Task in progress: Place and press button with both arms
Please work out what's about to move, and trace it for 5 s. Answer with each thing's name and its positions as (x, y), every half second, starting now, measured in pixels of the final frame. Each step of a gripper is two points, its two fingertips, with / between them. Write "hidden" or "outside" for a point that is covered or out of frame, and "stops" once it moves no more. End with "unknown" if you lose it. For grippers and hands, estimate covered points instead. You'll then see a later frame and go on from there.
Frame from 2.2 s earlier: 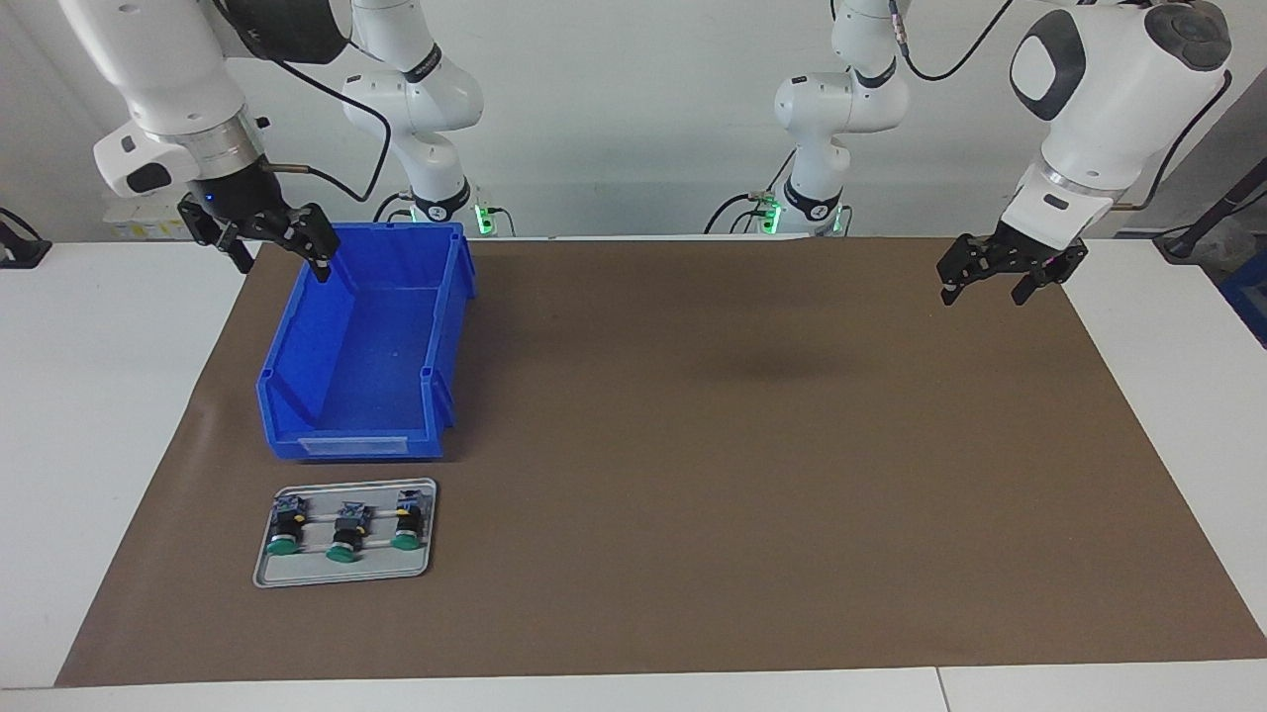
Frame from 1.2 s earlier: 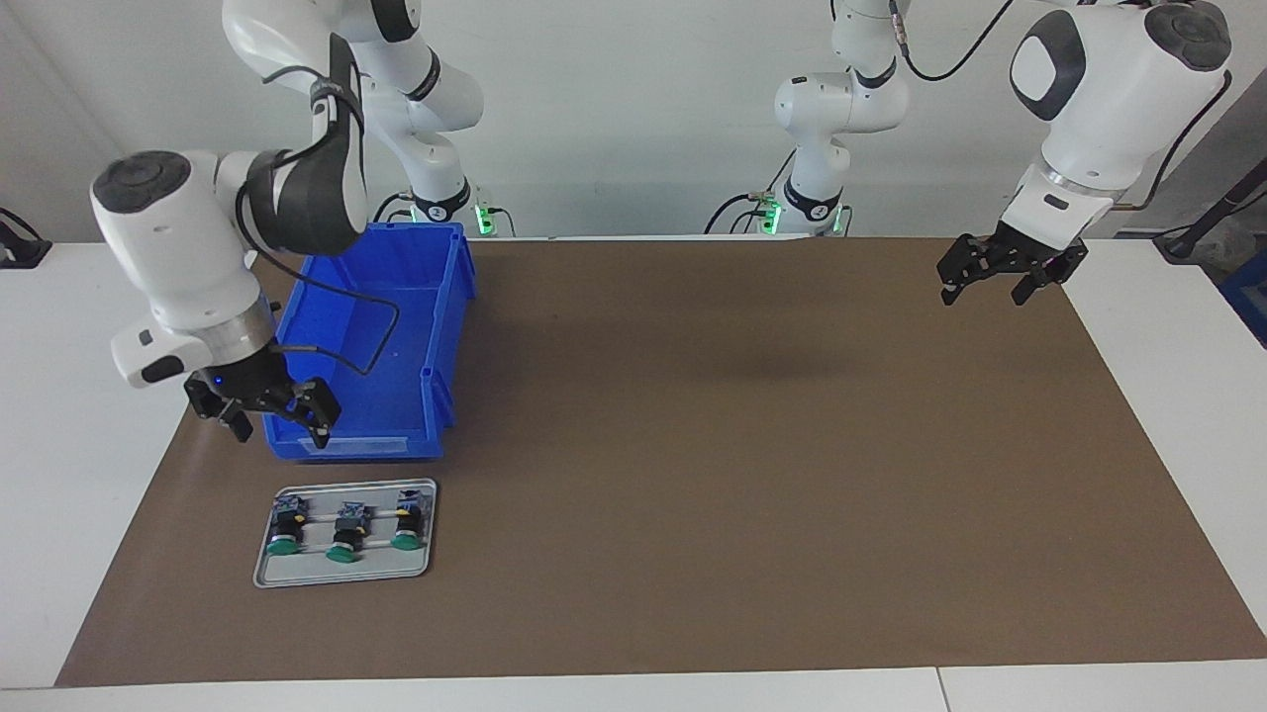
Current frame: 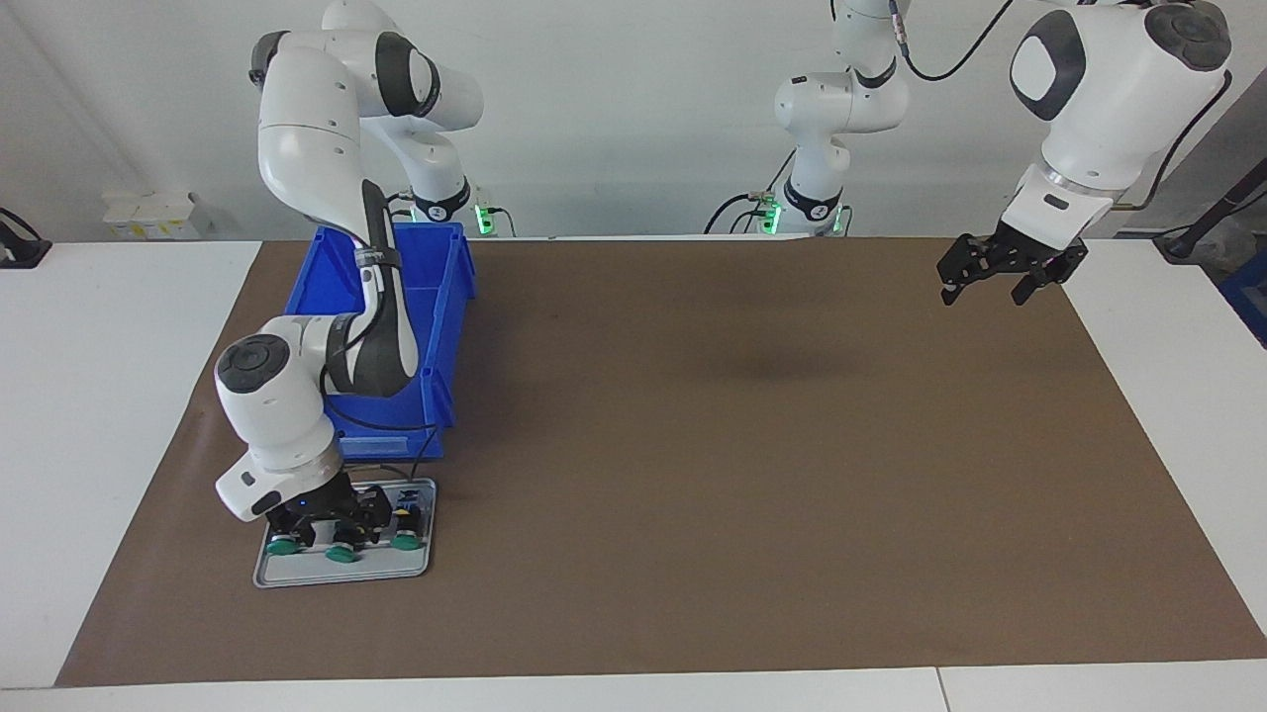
green-capped push button: (348, 532) (368, 523) (388, 514) (408, 504) (428, 495) (448, 486) (468, 477) (528, 455) (660, 420) (742, 403) (746, 401)
robot's right gripper: (312, 541)/(373, 538) (314, 520)/(371, 514) (334, 519)/(360, 517) (337, 497)/(363, 503) (385, 465)/(404, 481) (385, 465)/(404, 481) (404, 461)/(420, 480) (558, 424)/(573, 443) (704, 392)/(706, 412) (764, 389)/(766, 407) (763, 386)/(771, 410)

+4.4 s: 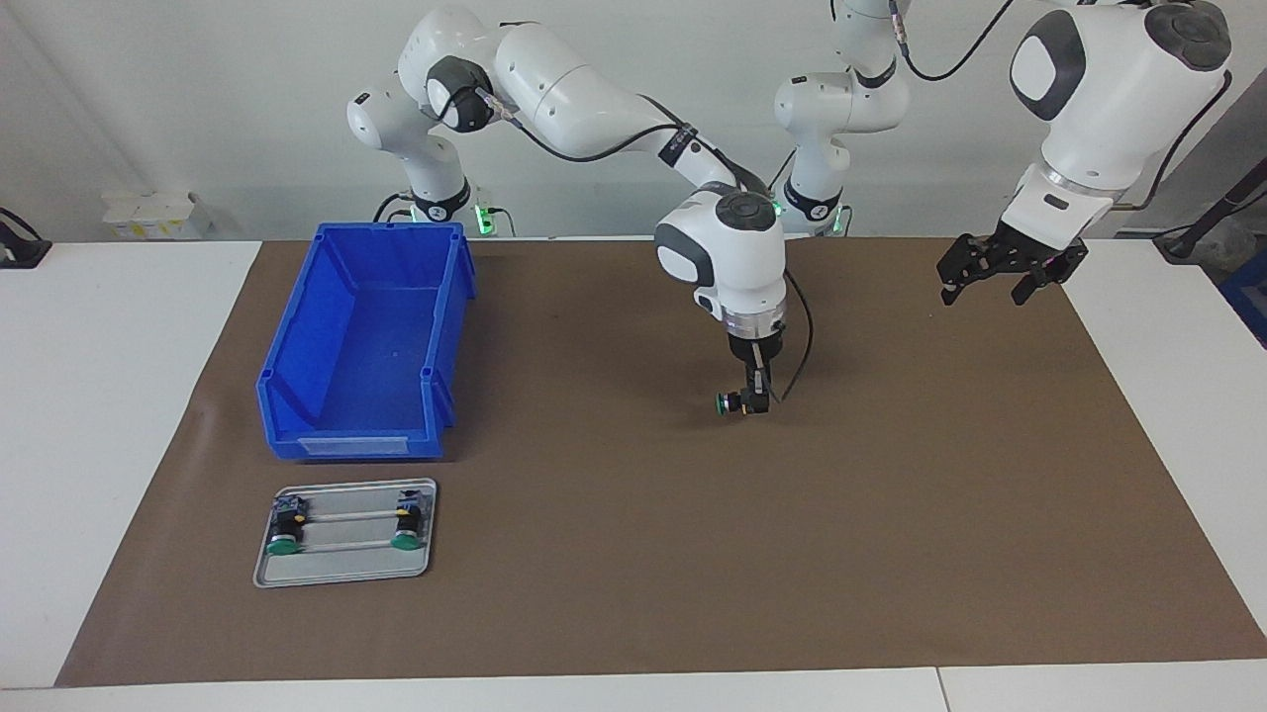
robot's left gripper: (952, 298)/(1018, 297) (952, 298)/(1018, 297) (952, 299)/(1018, 297) (928, 301)/(996, 304) (892, 302)/(956, 334) (814, 322)/(860, 365) (774, 356)/(805, 401) (767, 362)/(790, 409) (745, 368)/(767, 414) (723, 367)/(743, 411) (721, 375)/(741, 418)
robot's right gripper: (760, 393)/(761, 411) (762, 391)/(767, 409) (755, 367)/(779, 401) (570, 397)/(608, 433) (344, 354)/(397, 386) (262, 264)/(326, 290) (219, 251)/(290, 264) (245, 246)/(315, 256) (253, 241)/(325, 250) stops

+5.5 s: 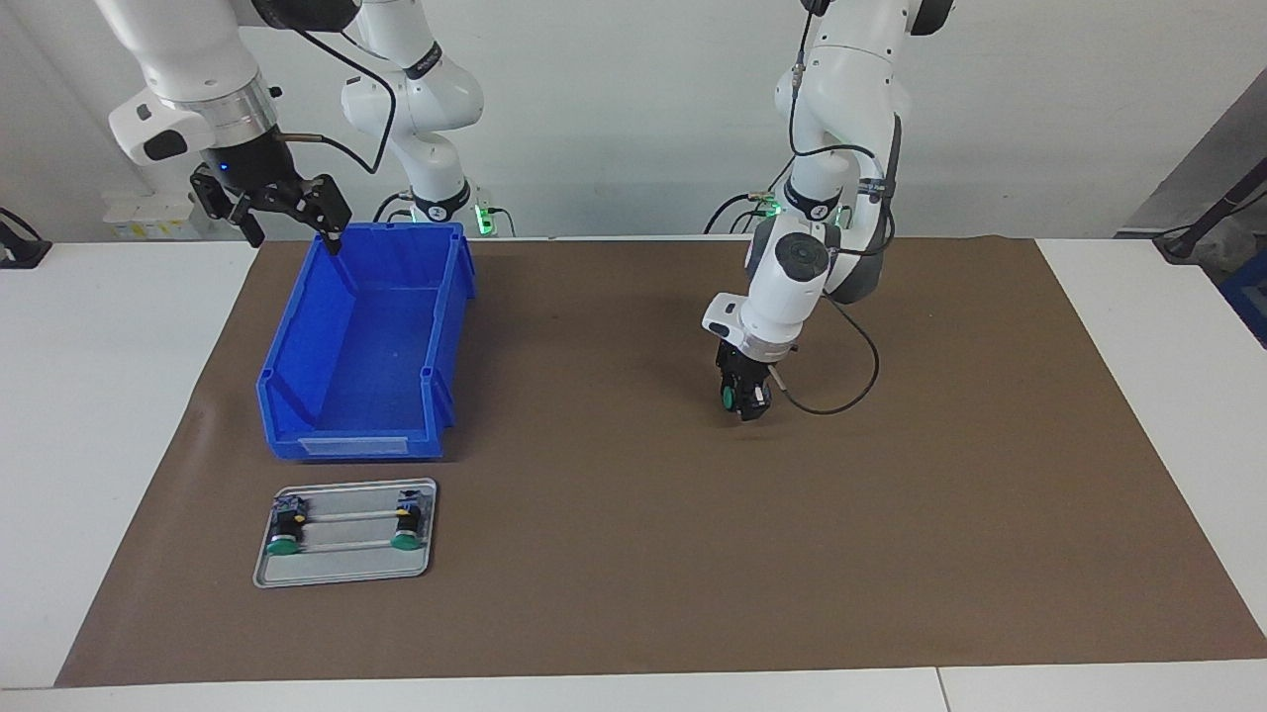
green-capped push button: (740, 400) (749, 410) (759, 411) (772, 395) (780, 386) (792, 378) (786, 374) (766, 371) (745, 368) (726, 367) (726, 372)
robot's left gripper: (725, 395)/(733, 413) (731, 403)/(740, 420) (724, 410)/(736, 428) (754, 385)/(763, 406) (764, 375)/(772, 396) (776, 367)/(784, 389) (771, 365)/(778, 386) (743, 364)/(749, 385) (716, 364)/(723, 385) stops

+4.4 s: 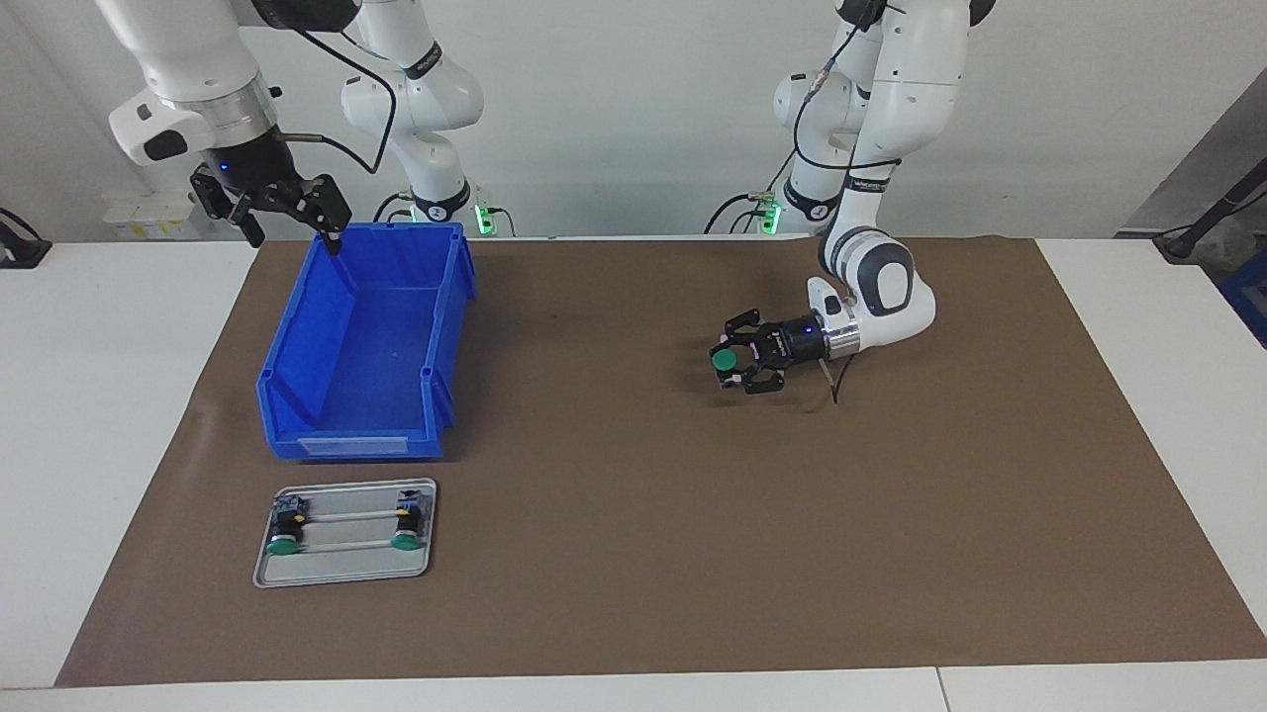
robot's left gripper: (709, 357)/(716, 377) (712, 361)/(718, 380) (708, 347)/(720, 384) (733, 340)/(747, 386) (849, 318)/(857, 372) (900, 274)/(909, 334) (840, 245)/(867, 300) (803, 242)/(855, 271) (832, 271)/(899, 276) (866, 288)/(932, 294) (811, 310)/(833, 310)

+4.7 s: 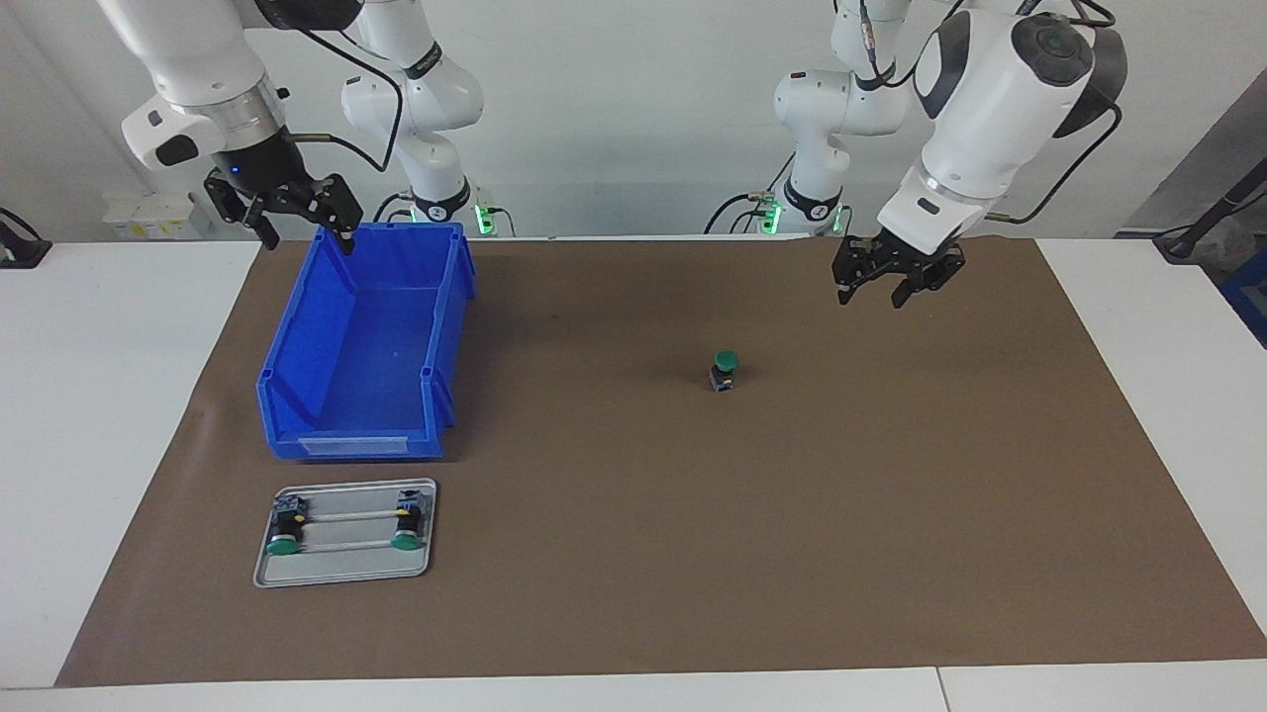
robot's left gripper: (845, 298)/(896, 301) (773, 339)/(774, 339) (750, 360)/(750, 360) (738, 358)/(739, 358) (728, 357)/(728, 357) (721, 356)/(722, 356) (717, 357)/(717, 357) (724, 355)/(724, 355) (785, 342)/(786, 341) (933, 326)/(933, 326) (982, 263)/(997, 263)
robot's right gripper: (276, 244)/(347, 250) (278, 244)/(349, 249) (279, 245)/(350, 250) (278, 253)/(349, 258) (278, 253)/(349, 258) (278, 253)/(349, 258) (278, 253)/(349, 258) (278, 253)/(349, 258) (279, 254)/(350, 258) (420, 272)/(490, 272) (628, 315)/(688, 314)

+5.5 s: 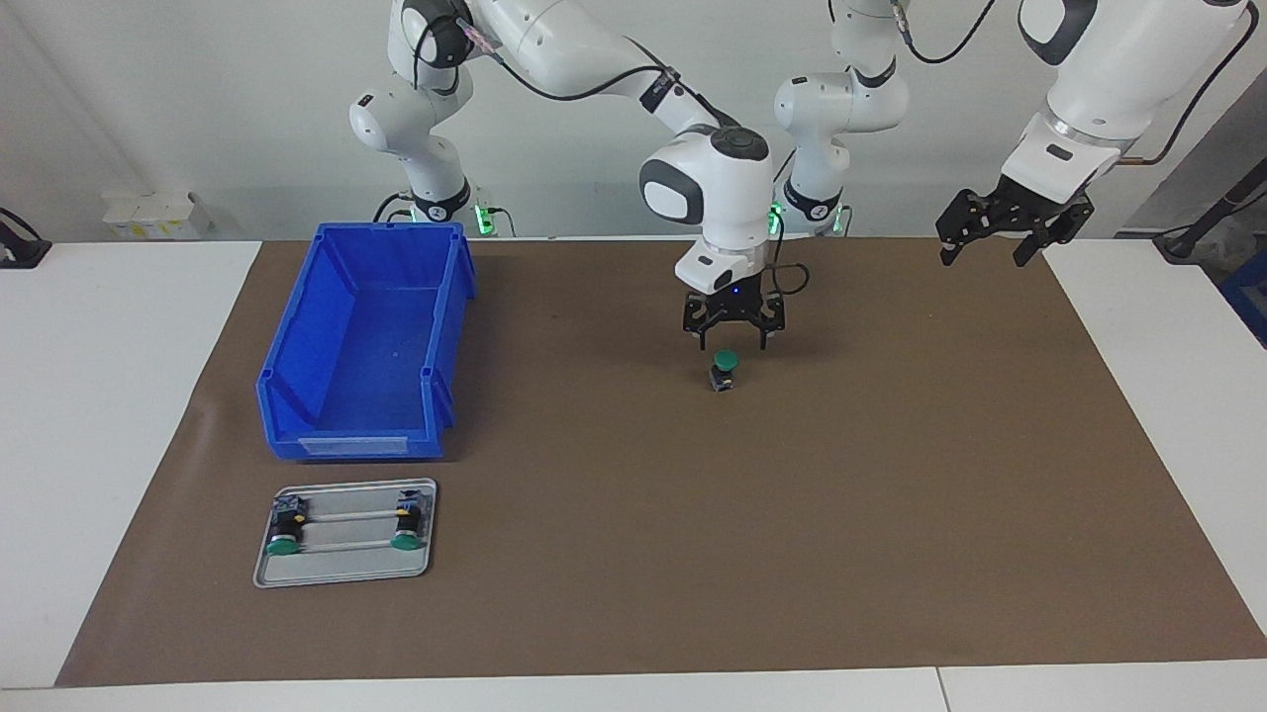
green-capped push button: (723, 370) (723, 370) (725, 368) (725, 373) (606, 363) (394, 352) (360, 362) (369, 365) stops
robot's left gripper: (952, 259)/(1018, 259) (971, 267)/(1040, 264) (968, 268)/(1035, 265) (979, 263)/(1046, 260) (984, 265)/(1052, 261) (990, 263)/(1058, 260) (1001, 259)/(1069, 255) (996, 259)/(1064, 255) (976, 254)/(1040, 251) stops
robot's right gripper: (705, 349)/(760, 349) (709, 375)/(759, 374) (711, 369)/(749, 369) (715, 376)/(737, 376) (604, 347)/(631, 349) (365, 342)/(392, 345) (343, 360)/(365, 361) (363, 366)/(384, 367) (327, 356)/(383, 360) (259, 290)/(326, 297) (229, 253)/(302, 263)

